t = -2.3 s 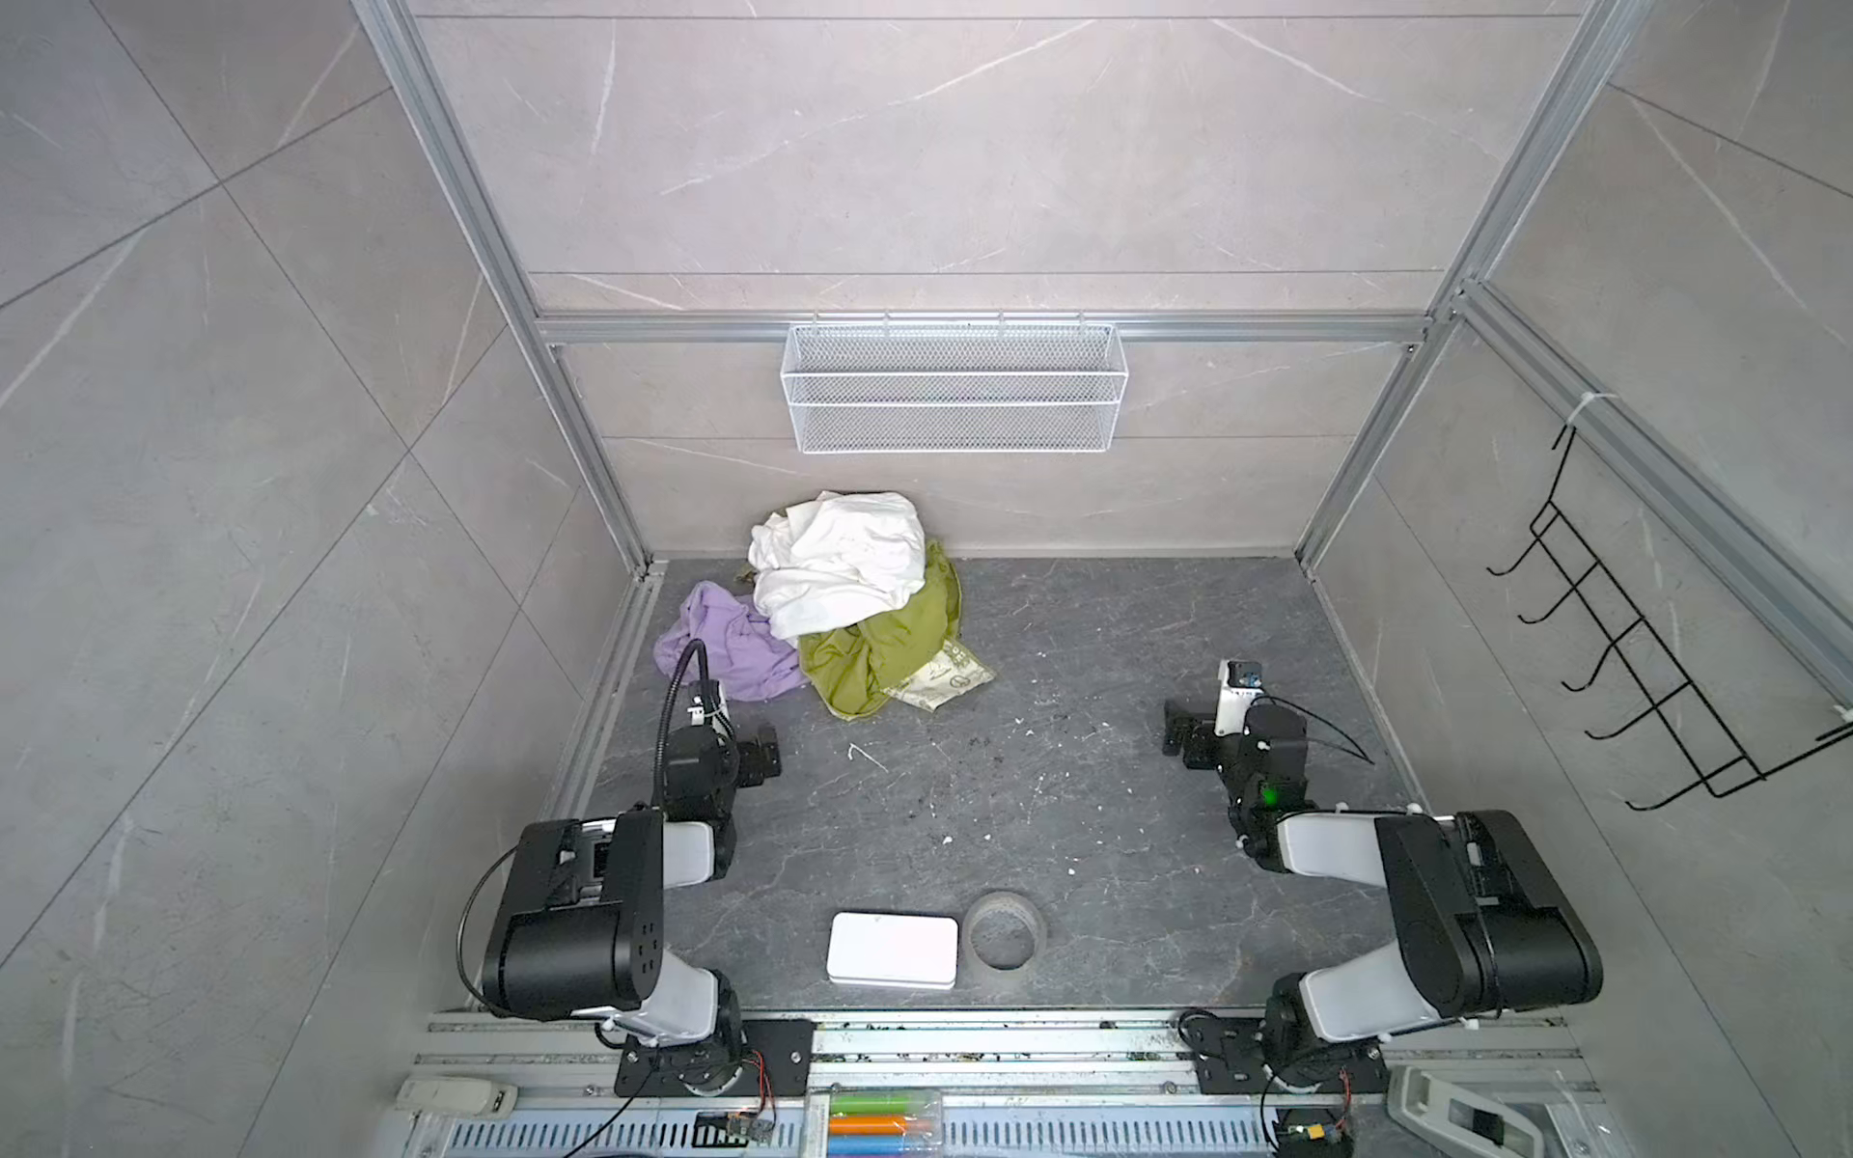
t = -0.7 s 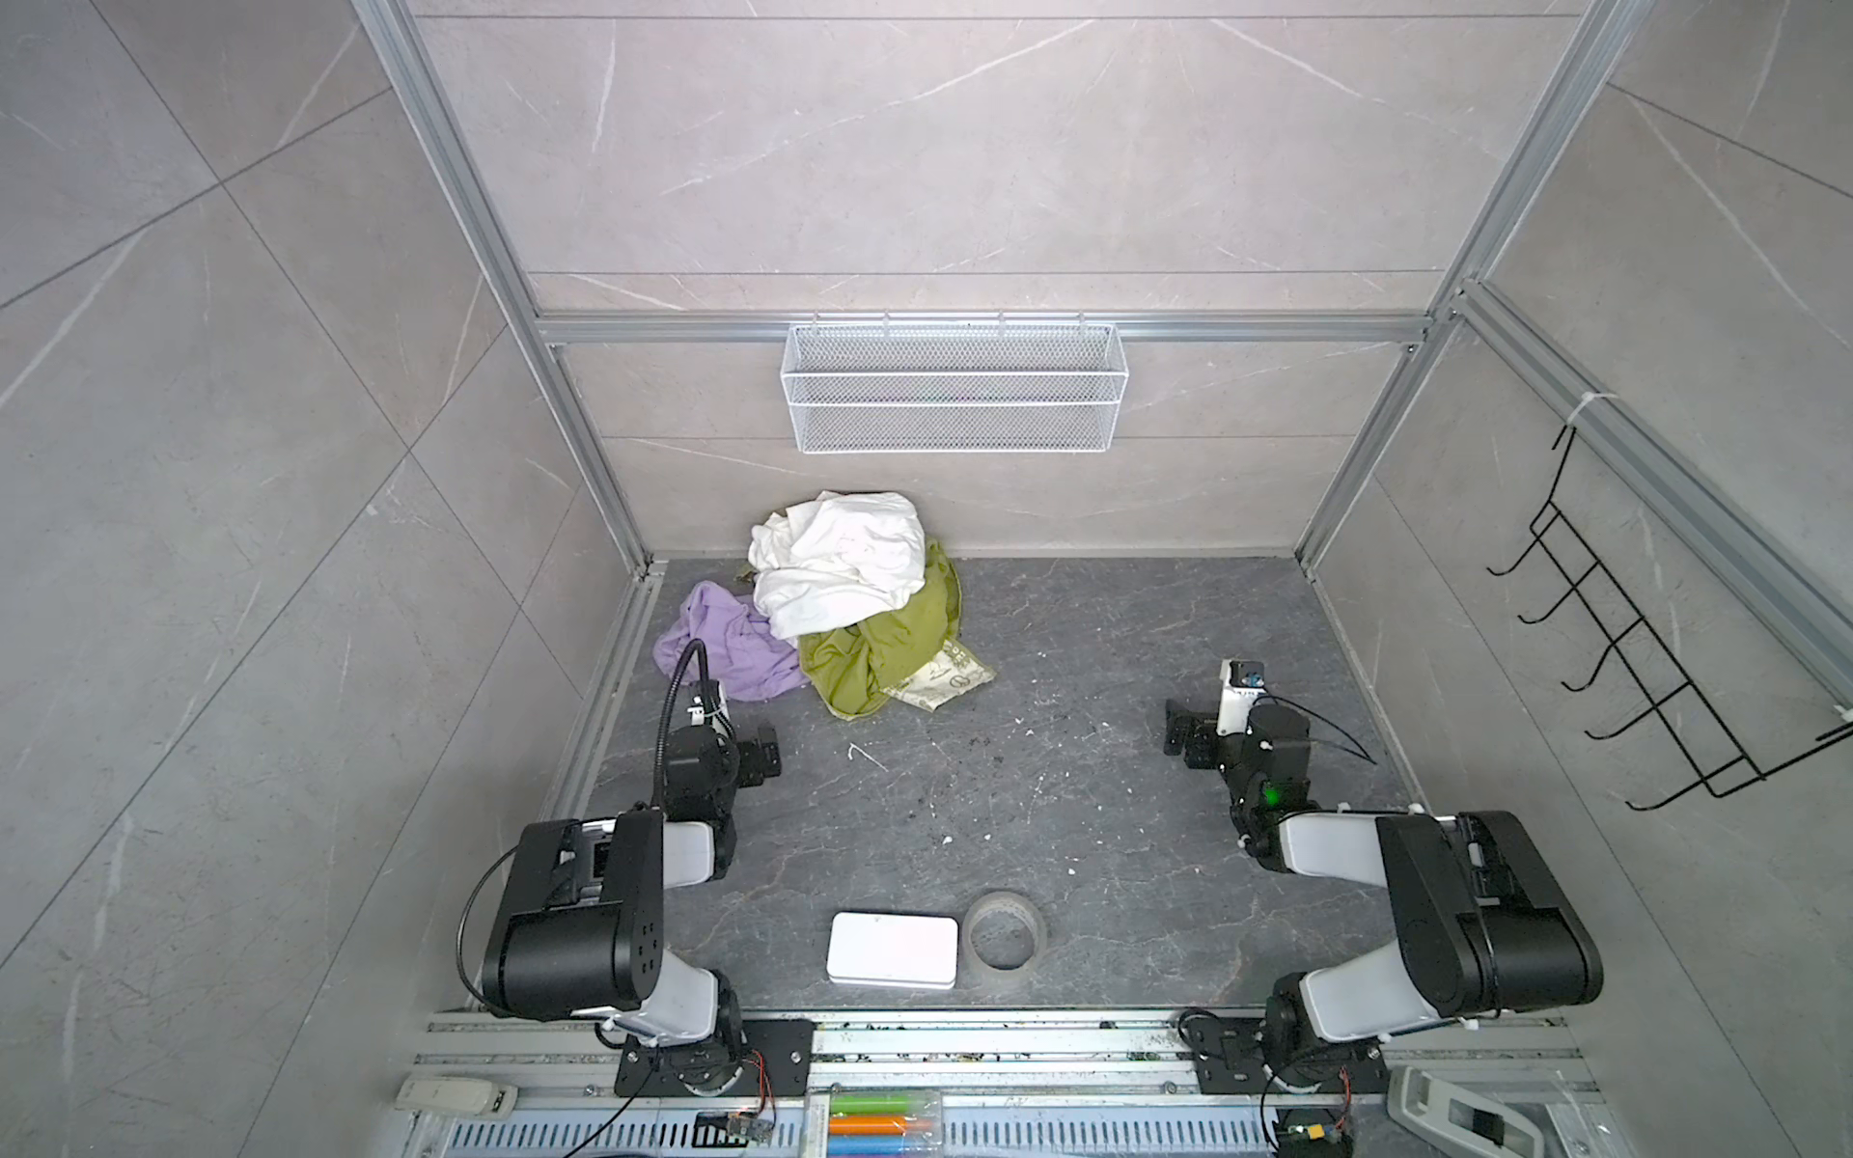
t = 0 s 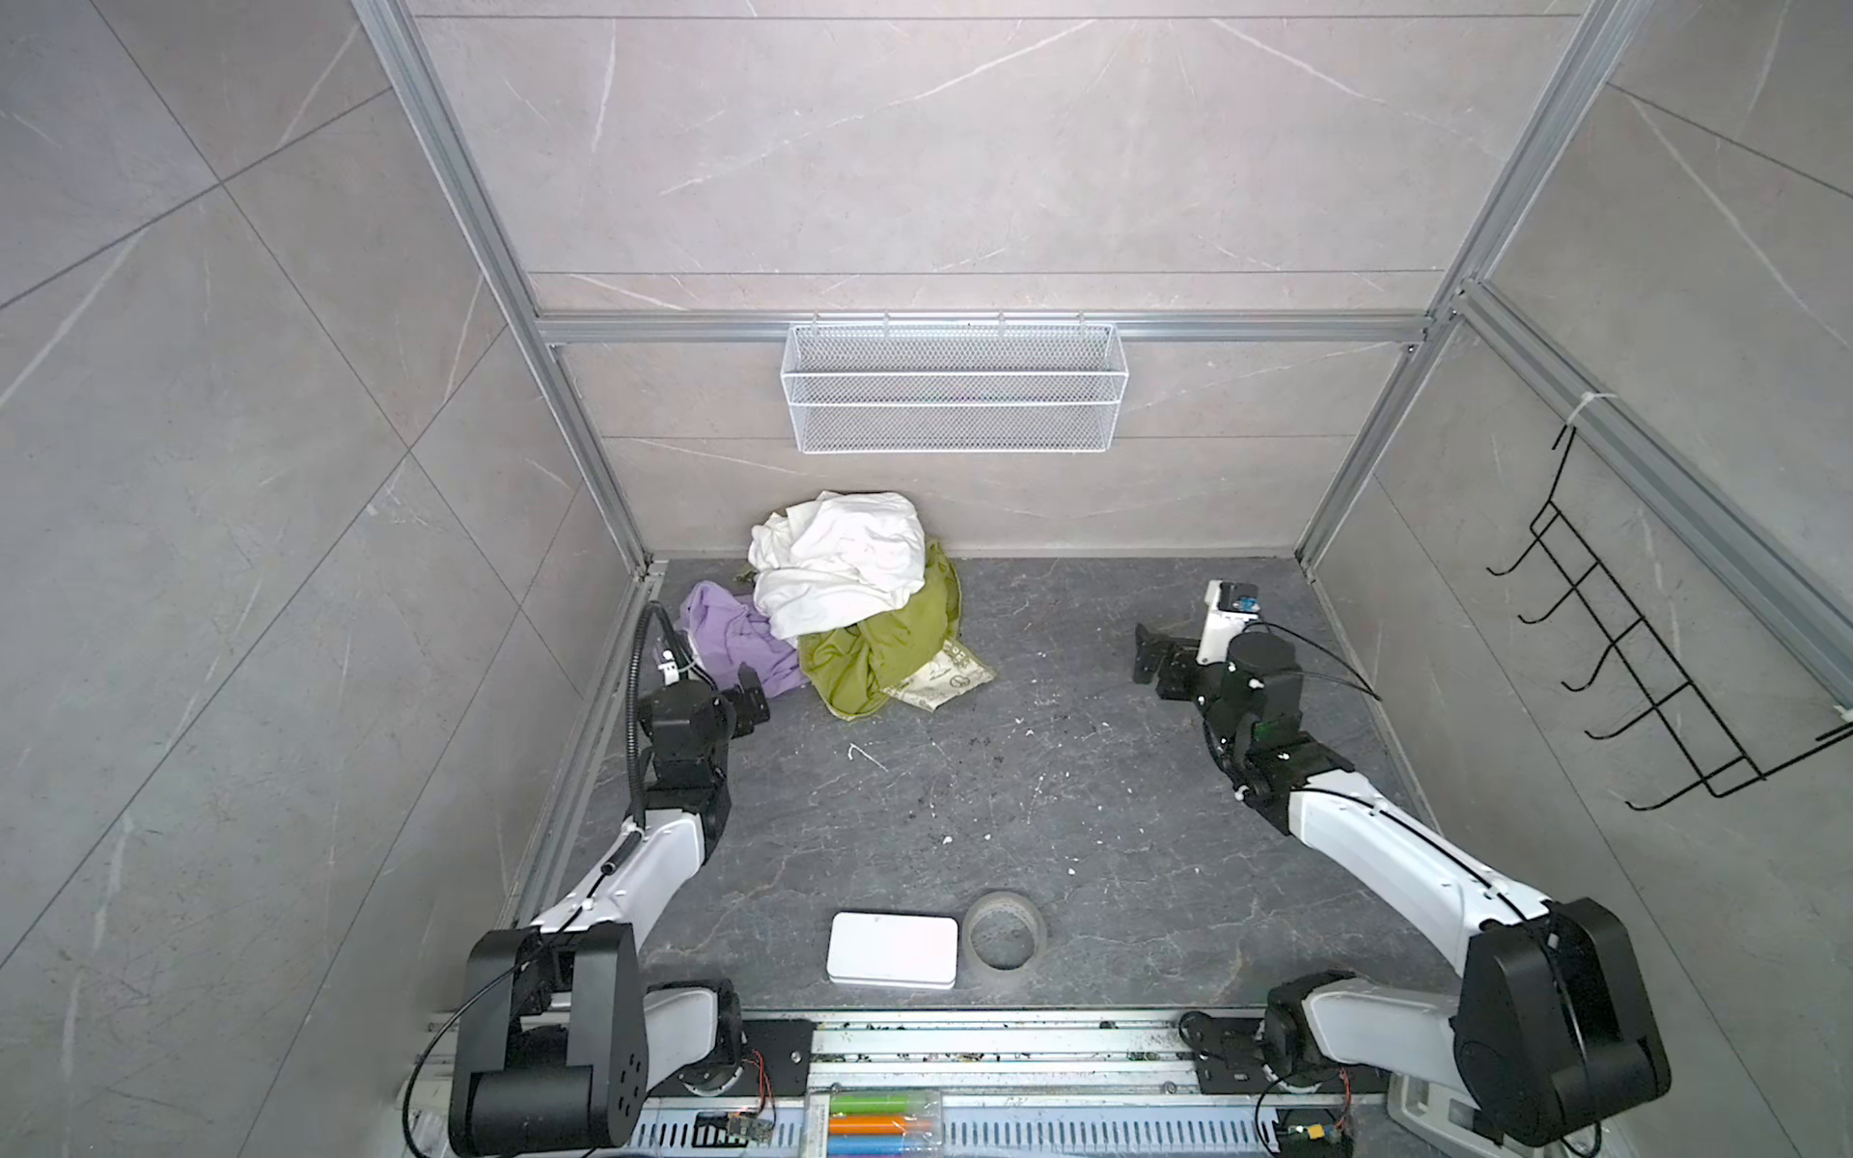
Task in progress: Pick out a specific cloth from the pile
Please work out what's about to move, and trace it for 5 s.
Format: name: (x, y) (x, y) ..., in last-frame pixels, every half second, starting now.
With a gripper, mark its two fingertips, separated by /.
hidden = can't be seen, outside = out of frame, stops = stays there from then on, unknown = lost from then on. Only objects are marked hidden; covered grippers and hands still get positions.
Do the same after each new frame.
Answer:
robot's left gripper: (669, 690)/(742, 669) (672, 623)/(730, 592) (674, 611)/(728, 580) (676, 623)/(726, 597) (681, 615)/(726, 591) (696, 613)/(719, 601) (703, 610)/(712, 605) (703, 600)/(706, 598) (693, 580)/(696, 577) (687, 571)/(691, 569) (680, 556)/(684, 554)
robot's right gripper: (1139, 627)/(1209, 633) (1029, 644)/(1094, 632) (1003, 646)/(1065, 628) (997, 650)/(1058, 631) (993, 649)/(1053, 631) stops

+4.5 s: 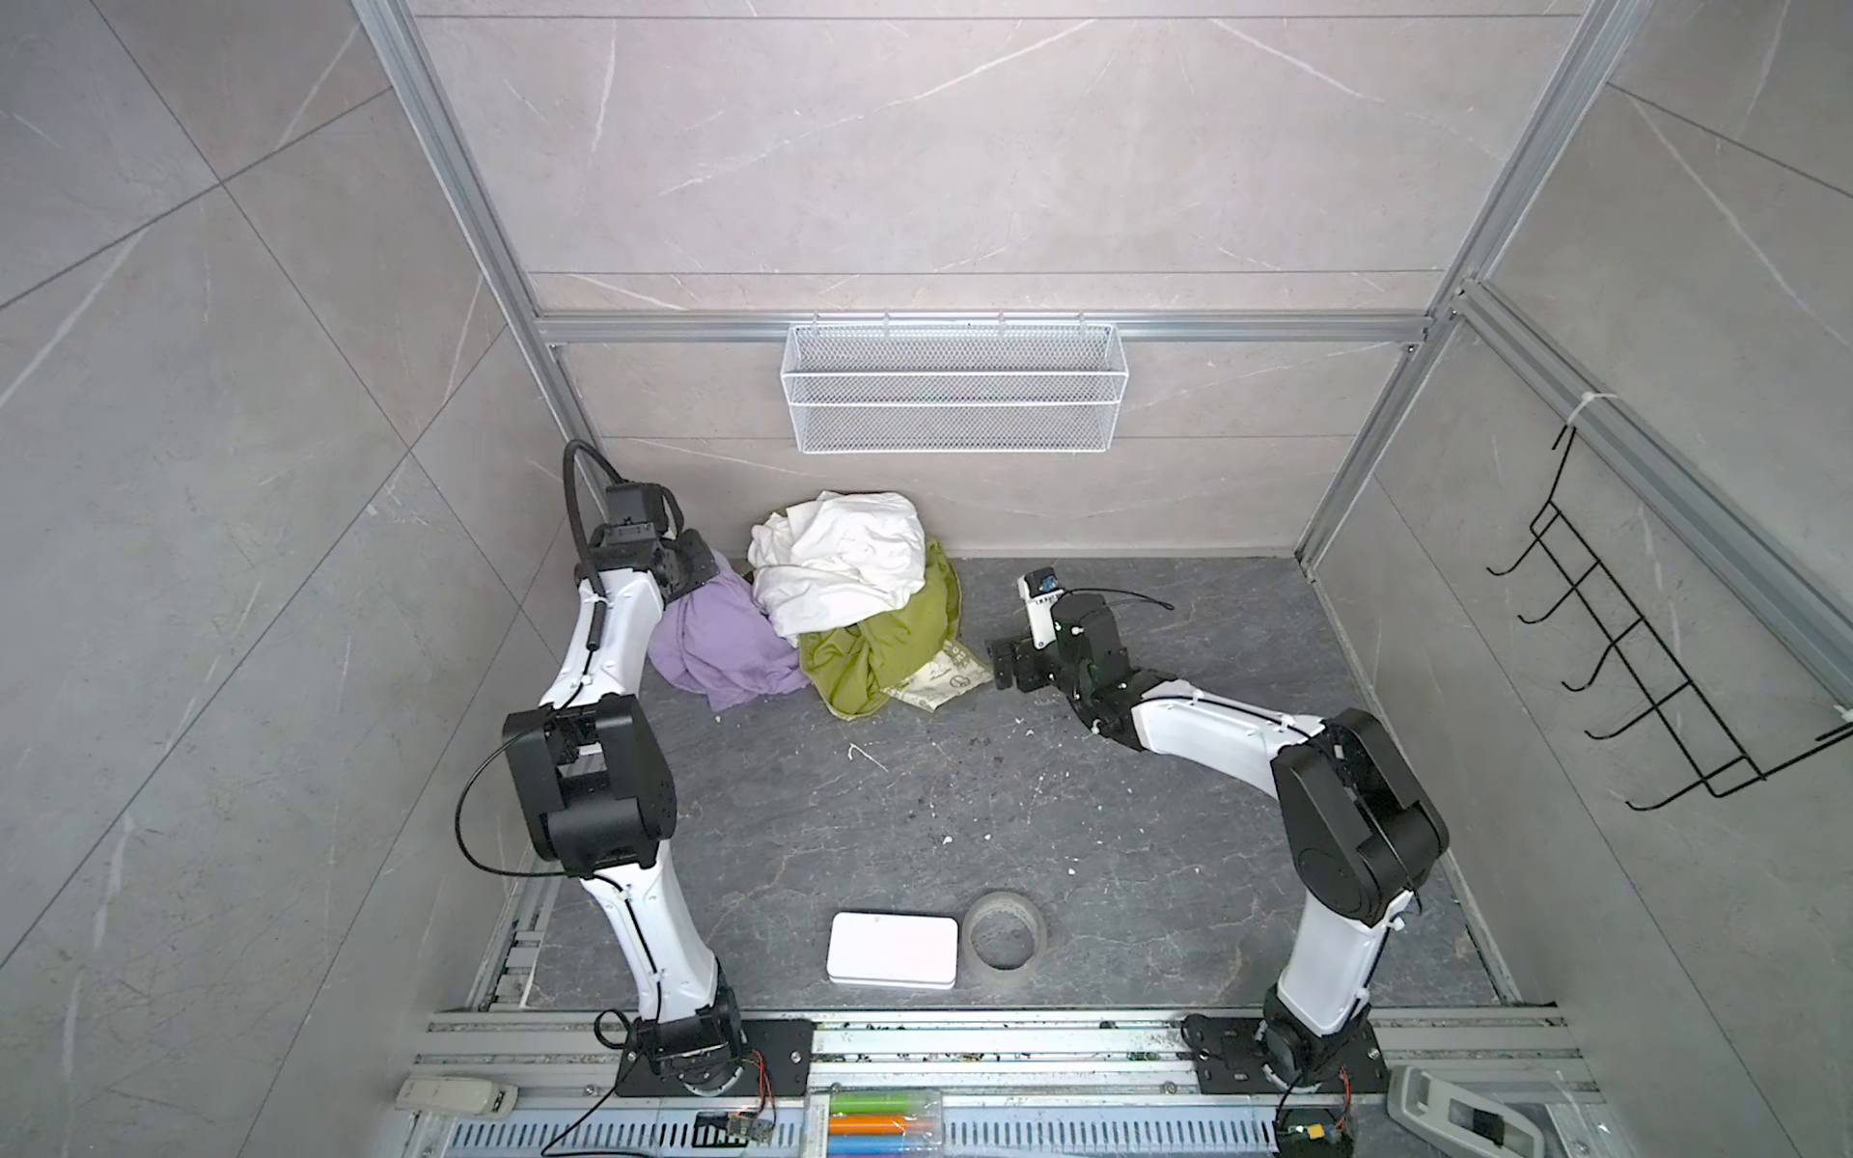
purple cloth: (724, 637) (718, 633) (712, 624) (709, 618) (708, 610) (712, 607) (724, 607) (741, 602) (765, 593) (795, 585) (805, 577)
robot's left gripper: (687, 571)/(691, 569) (680, 556)/(684, 554) (672, 538)/(676, 536) (682, 535)/(686, 533) (682, 522)/(687, 520) (695, 518)/(700, 516) (730, 530)/(733, 528) (747, 516)/(750, 514) (761, 494)/(764, 492) (792, 490)/(795, 488) (807, 479)/(811, 478)
robot's right gripper: (987, 645)/(1047, 626) (983, 647)/(1043, 627) (979, 647)/(1039, 627) (975, 642)/(1035, 621) (970, 640)/(1028, 618) (965, 636)/(1024, 613) (960, 642)/(1017, 617) (938, 649)/(990, 618) (883, 675)/(926, 623) (848, 655)/(889, 596) (816, 644)/(861, 586)

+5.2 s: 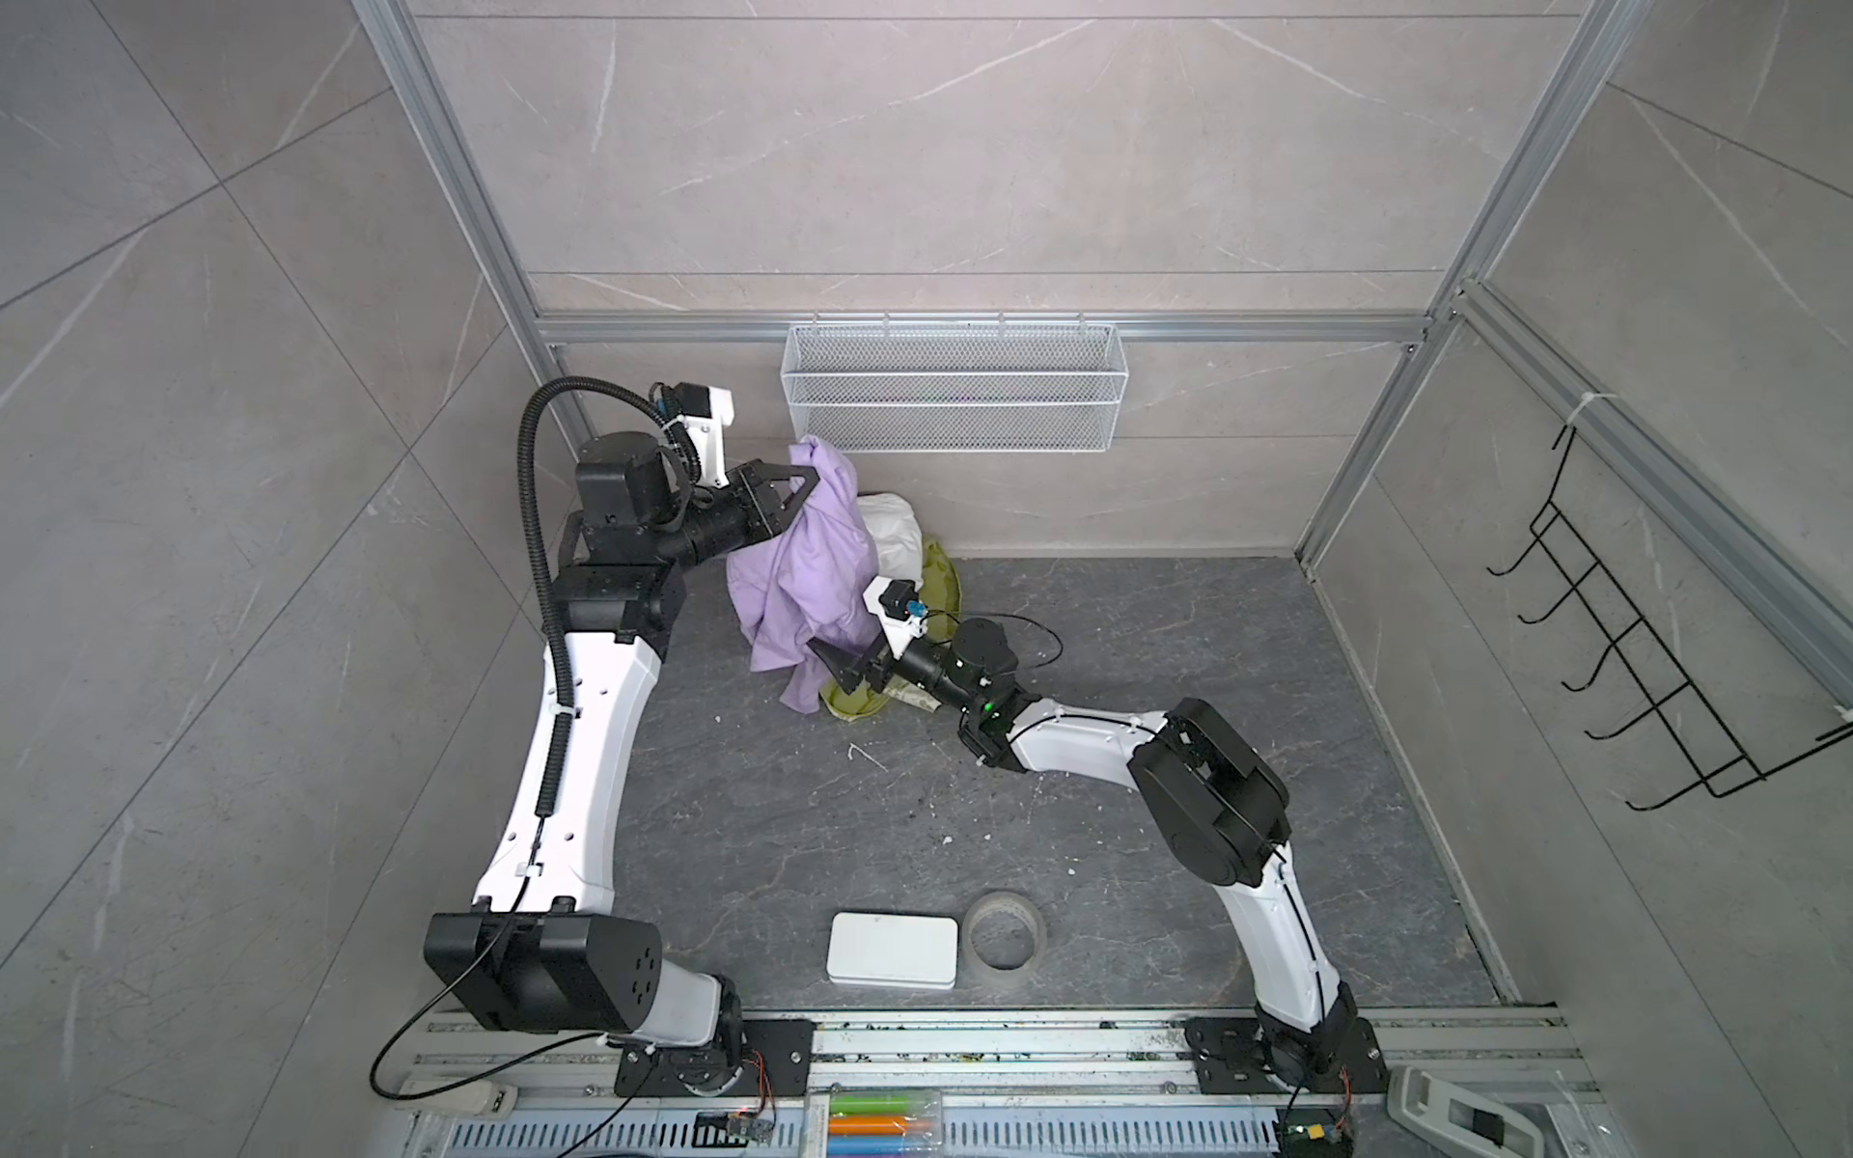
purple cloth: (805, 573) (811, 570) (815, 570) (822, 574) (866, 577) (934, 578) (1003, 579) (1047, 617) (1084, 665) (1113, 712) (1106, 756)
robot's left gripper: (813, 478)/(816, 477) (819, 475)/(822, 473) (819, 474)/(822, 473) (811, 467)/(814, 466) (808, 466)/(812, 464) (852, 450)/(856, 450) (972, 443)/(976, 443) (1085, 472)/(1089, 472) (1128, 505)/(1132, 505) (1103, 591)/(1107, 591) (1074, 644)/(1077, 644)
robot's right gripper: (807, 639)/(852, 582) (812, 616)/(834, 590) (825, 609)/(826, 607) (840, 593)/(842, 591) (856, 587)/(857, 584) (909, 540)/(911, 538) (1027, 521)/(1030, 519) (1140, 565)/(1143, 564) (1183, 593)/(1187, 592) (1156, 662)/(1159, 662) (1135, 720)/(1138, 719)

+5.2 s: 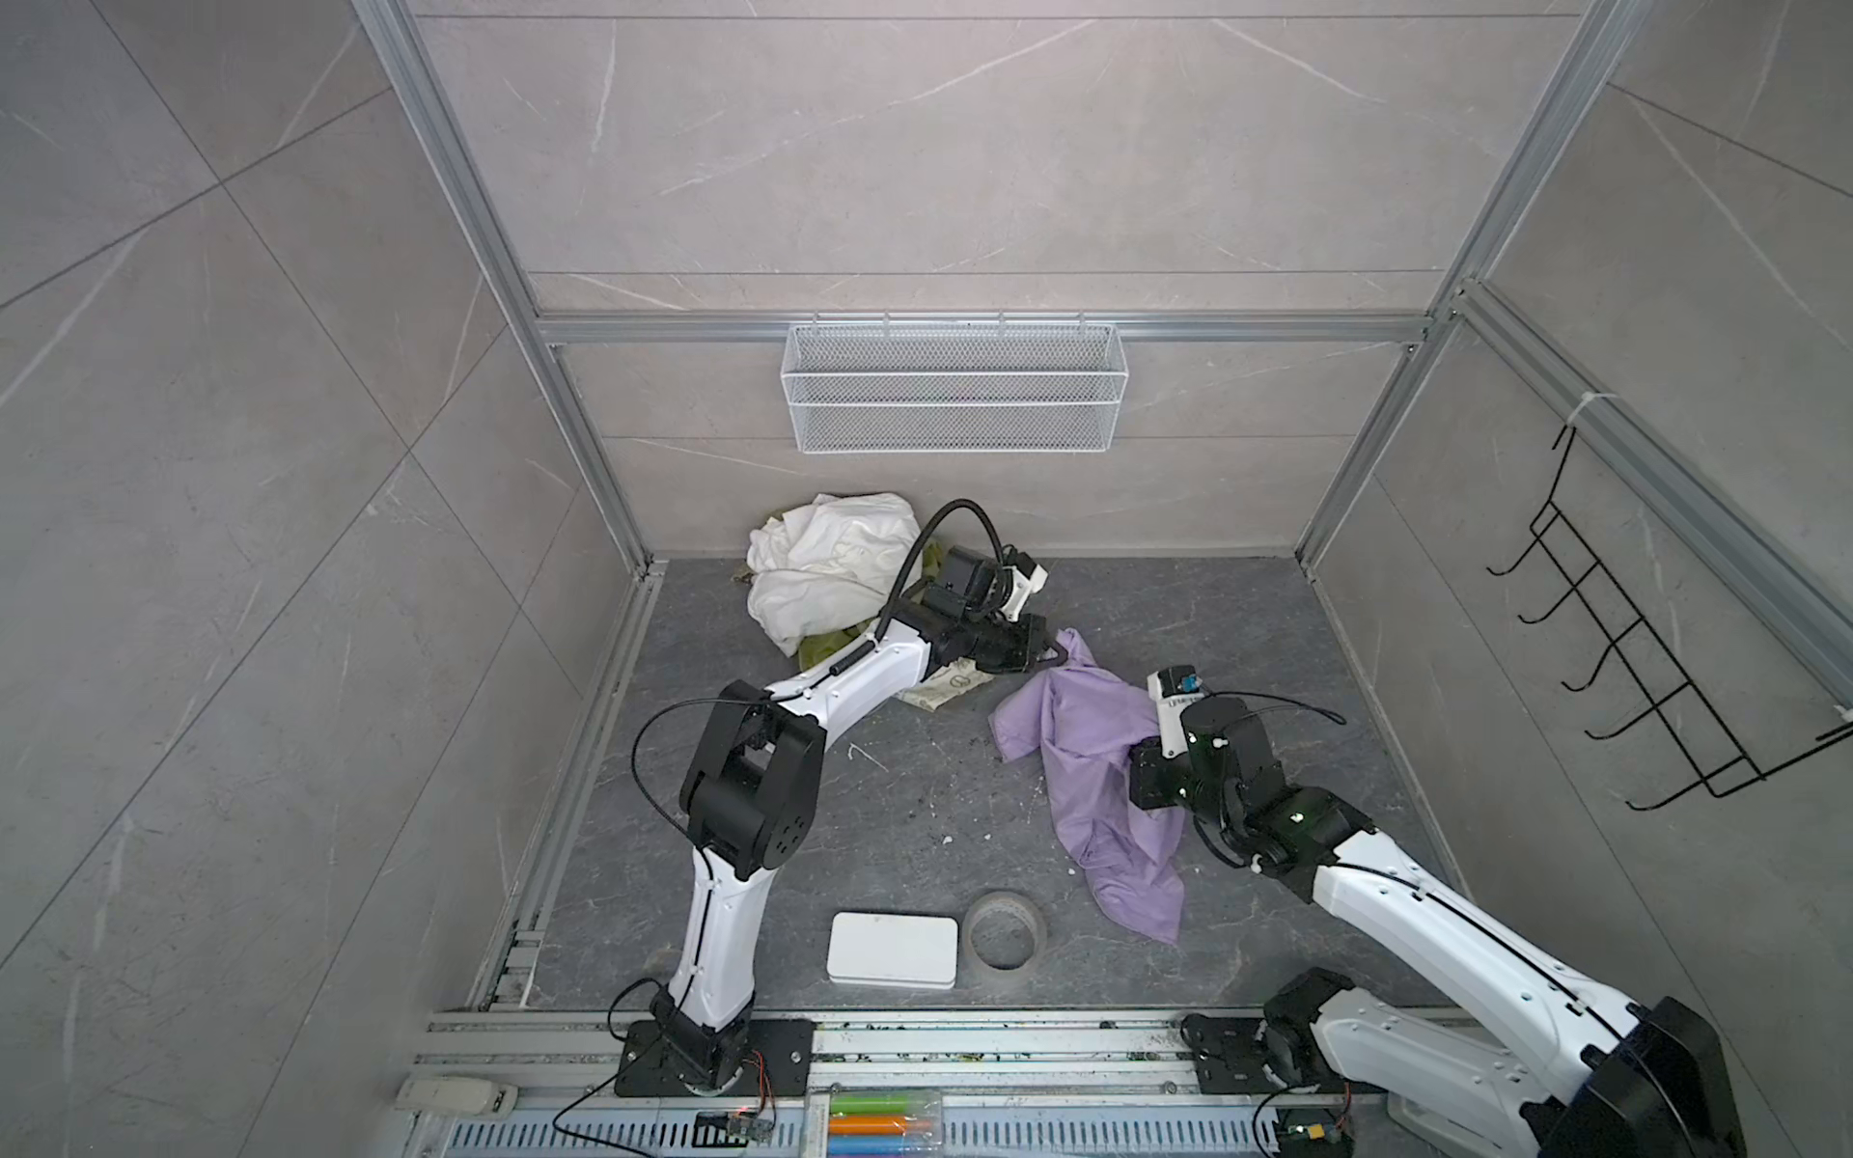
robot's left gripper: (1063, 659)/(1066, 658) (1051, 676)/(1054, 675) (1046, 692)/(1049, 692) (1059, 689)/(1062, 689) (1045, 684)/(1079, 685) (1031, 654)/(1073, 659) (1028, 699)/(1068, 700) (1030, 699)/(1069, 698) (1021, 683)/(1063, 681) (1058, 678)/(1097, 673) (1070, 675)/(1109, 672)
robot's right gripper: (1130, 747)/(1133, 747) (1123, 791)/(1132, 792) (1116, 791)/(1153, 799) (1117, 775)/(1167, 785) (1110, 815)/(1162, 823) (1082, 856)/(1130, 860) (1068, 845)/(1110, 851) (1059, 811)/(1099, 821) (1059, 810)/(1099, 820) (1065, 808)/(1106, 819) (1071, 803)/(1121, 816)

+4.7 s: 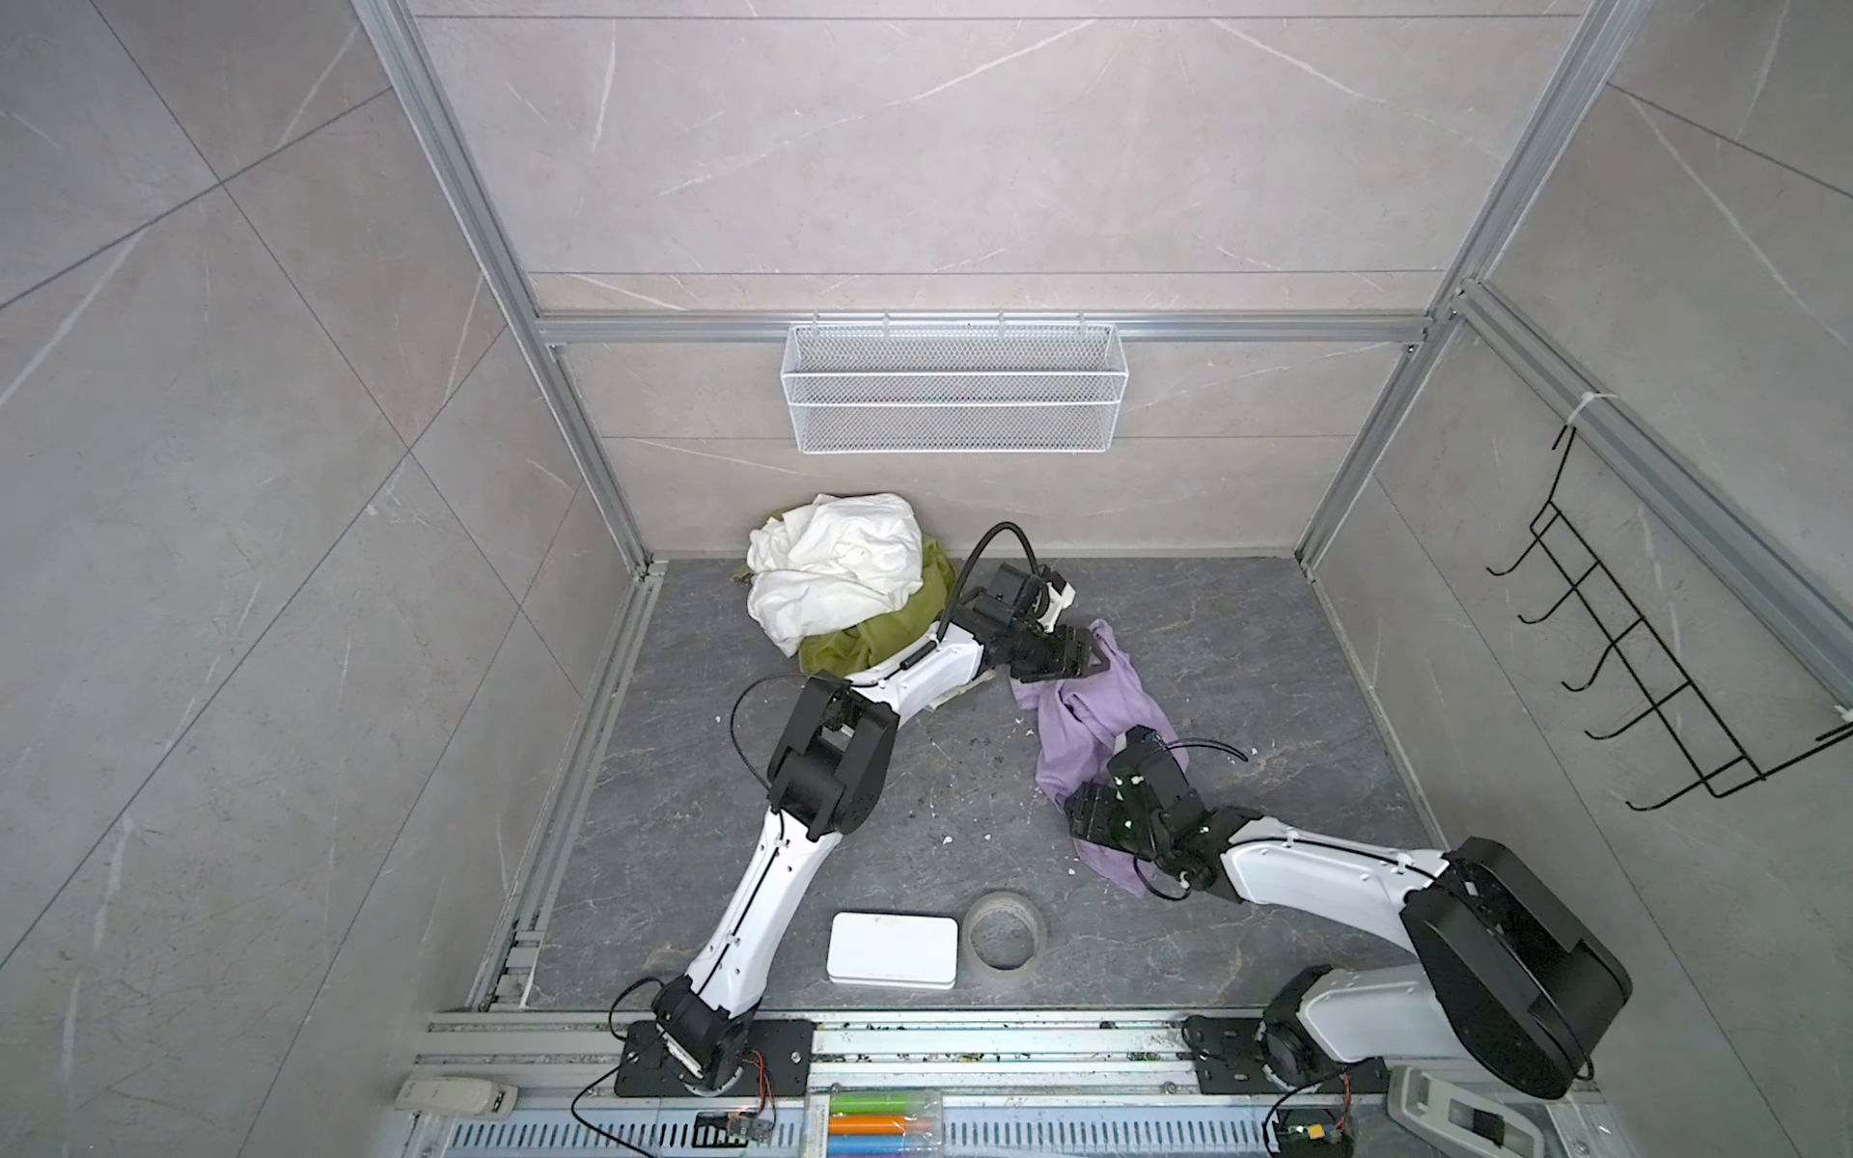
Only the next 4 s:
robot's left gripper: (1073, 672)/(1111, 667) (1044, 671)/(1085, 668) (966, 627)/(1013, 627) (808, 670)/(857, 668) (718, 701)/(764, 696) (709, 727)/(754, 721) (700, 745)/(758, 735) stops
robot's right gripper: (1067, 805)/(1109, 817) (1077, 776)/(1133, 787) (1125, 693)/(1193, 701) (1187, 657)/(1262, 673) (1193, 665)/(1267, 679) (1185, 683)/(1260, 692) (1190, 711)/(1264, 722) stops

